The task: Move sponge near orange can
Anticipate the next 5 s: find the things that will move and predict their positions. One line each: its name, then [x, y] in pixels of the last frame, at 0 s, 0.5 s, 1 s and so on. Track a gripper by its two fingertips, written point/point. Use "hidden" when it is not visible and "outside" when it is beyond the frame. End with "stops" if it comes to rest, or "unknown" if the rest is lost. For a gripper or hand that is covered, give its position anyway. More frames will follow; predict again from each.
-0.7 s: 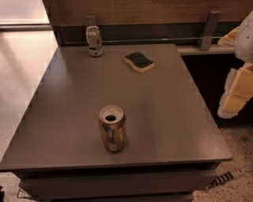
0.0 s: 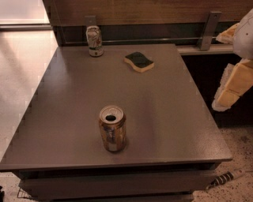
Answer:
robot gripper: [217, 108]/[217, 38] [195, 88]/[207, 30] [173, 68]/[197, 22] [169, 66]/[193, 22] [159, 60]/[182, 25] [151, 64]/[174, 34] [143, 68]/[166, 42] [136, 72]/[160, 49] [132, 75]/[156, 51] [128, 77]/[153, 52] [128, 76]/[152, 54]

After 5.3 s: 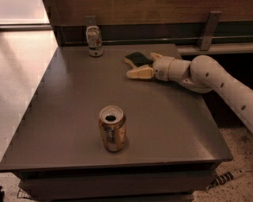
green and yellow sponge: [139, 62] [136, 62] [134, 62] [144, 56] [154, 50] [163, 52] [172, 68] [181, 84] [176, 102] [169, 108] [162, 114]
robot gripper: [128, 75]/[151, 54] [129, 69]/[144, 57] [130, 69]/[142, 57] [141, 64]/[152, 51] [152, 59]/[162, 46] [162, 62]/[172, 47] [170, 80]/[181, 62] [179, 97]/[190, 76] [175, 118]/[186, 93] [168, 124]/[178, 99] [161, 130]/[170, 104]

